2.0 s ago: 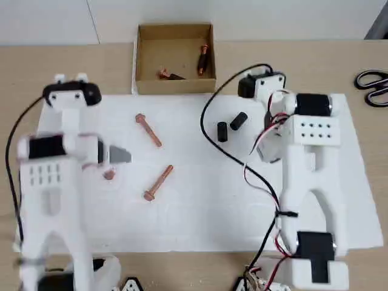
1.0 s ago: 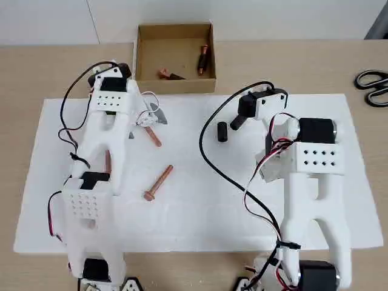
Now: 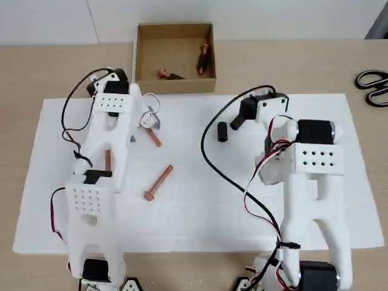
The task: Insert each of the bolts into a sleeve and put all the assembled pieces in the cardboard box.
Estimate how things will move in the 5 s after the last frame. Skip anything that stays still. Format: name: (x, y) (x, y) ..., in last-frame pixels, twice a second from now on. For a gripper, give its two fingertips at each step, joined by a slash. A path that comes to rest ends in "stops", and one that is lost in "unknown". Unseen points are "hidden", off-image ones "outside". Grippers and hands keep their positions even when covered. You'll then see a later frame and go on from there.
copper bolt: (148, 130) (146, 132) (145, 133) (145, 133) (144, 133) (144, 133) (141, 125) (137, 111) (133, 97) (153, 92) (183, 97)
left gripper: (133, 141)/(159, 129) (135, 138)/(151, 130) (136, 135)/(146, 130) (136, 133)/(145, 128) (136, 132)/(145, 127) (136, 131)/(145, 126) (135, 121)/(144, 117) (132, 106)/(143, 103) (130, 91)/(142, 88) (149, 86)/(162, 84) (179, 90)/(191, 89)
right gripper: (265, 181)/(286, 176) (266, 182)/(283, 178) (267, 183)/(281, 180) (267, 183)/(281, 180) (267, 183)/(281, 180) (267, 183)/(281, 180) (268, 179)/(283, 176) (271, 172)/(287, 168) (274, 165)/(290, 161) (253, 160)/(268, 156) (222, 157)/(236, 154)

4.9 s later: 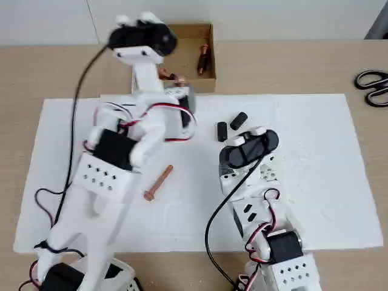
copper bolt: (181, 95) (192, 104) (204, 114) (209, 121) (212, 127) (215, 134) (217, 141) (218, 147) (219, 150) (220, 159) (222, 159)
left gripper: (177, 89)/(189, 87) (188, 97)/(200, 97) (199, 106)/(212, 107) (204, 113)/(217, 113) (207, 120)/(220, 119) (210, 127)/(223, 126) (212, 135)/(225, 135) (214, 141)/(227, 146) (212, 142)/(232, 162) (191, 141)/(222, 169) (133, 140)/(175, 140)
right gripper: (223, 157)/(237, 153) (219, 158)/(233, 155) (215, 160)/(229, 156) (214, 160)/(229, 156) (214, 160)/(229, 156) (214, 160)/(229, 156) (214, 160)/(229, 156) (214, 160)/(229, 156) (214, 160)/(229, 156) (214, 160)/(229, 156) (219, 153)/(234, 149)

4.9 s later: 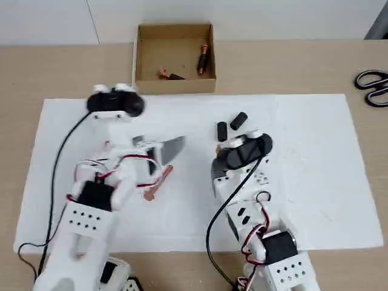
copper bolt: (222, 159) hidden hidden hidden hidden hidden (196, 61) stops
left gripper: (142, 137)/(184, 138) (96, 150)/(137, 150) (95, 154)/(136, 154) (94, 157)/(136, 157) (94, 159)/(135, 159) (94, 159)/(135, 159) (94, 162)/(136, 163) (95, 166)/(136, 167) (95, 168)/(136, 169) (95, 170)/(137, 171) (96, 171)/(137, 173)
right gripper: (216, 161)/(230, 156) (234, 122)/(249, 118) (216, 99)/(230, 95) (198, 75)/(211, 72) (186, 60)/(209, 55) (186, 50)/(223, 40) (198, 30)/(244, 19) (219, 46)/(266, 37) (243, 89)/(284, 83) (240, 112)/(275, 109) (221, 125)/(250, 122)

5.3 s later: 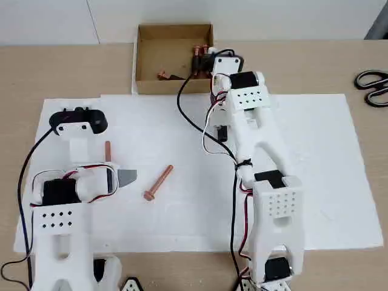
copper bolt: (158, 183) (158, 183) (158, 183) (158, 183) (158, 183) (158, 183) (158, 183) (158, 183) (153, 179) (149, 176) (148, 172)
black sleeve: (222, 132) (221, 132) (219, 132) (224, 124) (231, 117) (249, 115) (257, 115) stops
left gripper: (96, 171)/(137, 173) (96, 171)/(137, 173) (96, 171)/(137, 173) (96, 173)/(137, 175) (99, 175)/(140, 178) (116, 179)/(152, 185) (127, 183)/(157, 190) (136, 181)/(164, 190) (143, 178)/(157, 184) (143, 175)/(152, 180) (143, 171)/(150, 176)
right gripper: (216, 129)/(244, 124) (213, 131)/(235, 128) (211, 134)/(226, 132) (216, 126)/(231, 123) (223, 119)/(238, 117) (243, 117)/(257, 116) (250, 116)/(265, 115) stops

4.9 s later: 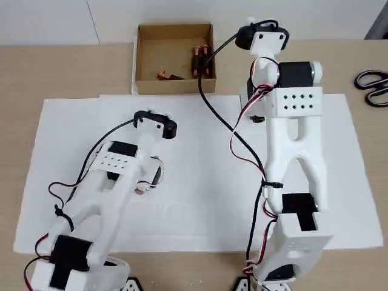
copper bolt: (147, 175) (151, 164) (156, 153) (158, 145) (158, 145) (158, 144) (158, 143) (158, 143) (158, 143) (156, 140) (143, 115)
left gripper: (142, 174)/(150, 179) (145, 161)/(150, 170) (149, 149)/(149, 161) (150, 130)/(155, 143) (139, 128)/(154, 128) (134, 139)/(151, 128) (140, 153)/(152, 139) (142, 155)/(151, 141) (144, 152)/(151, 140) (143, 146)/(149, 136) (133, 115)/(141, 108)

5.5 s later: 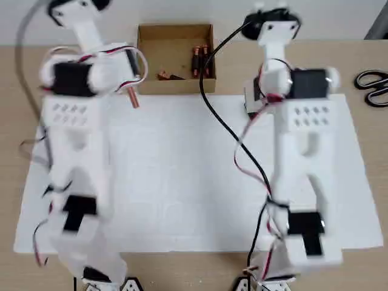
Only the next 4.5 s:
copper bolt: (129, 89) (149, 93) (168, 97) (184, 100) (190, 107) (200, 114) (203, 119) (208, 129) (209, 138) (212, 145)
black sleeve: (255, 110) hidden hidden hidden hidden (213, 159) stops
left gripper: (121, 82)/(133, 78) (141, 83)/(152, 79) (160, 84)/(171, 81) (176, 86)/(187, 83) (183, 93)/(194, 91) (192, 102)/(204, 100) (196, 107)/(208, 105) (202, 117)/(215, 116) (202, 129)/(216, 129) (205, 138)/(218, 138)
right gripper: (248, 112)/(263, 110) (234, 129)/(248, 126) (219, 146)/(234, 142) (207, 161)/(221, 155) stops

